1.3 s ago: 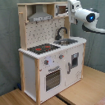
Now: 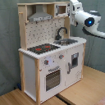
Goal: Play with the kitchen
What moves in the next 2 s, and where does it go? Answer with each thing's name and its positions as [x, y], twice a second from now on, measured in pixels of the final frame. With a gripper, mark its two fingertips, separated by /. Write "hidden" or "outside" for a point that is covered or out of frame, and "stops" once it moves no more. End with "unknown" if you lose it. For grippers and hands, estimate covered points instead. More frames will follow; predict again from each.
white robot gripper: [68, 10]/[68, 14] [69, 9]/[69, 17] [72, 10]/[70, 19] [72, 11]/[70, 19] [68, 10]/[66, 18]

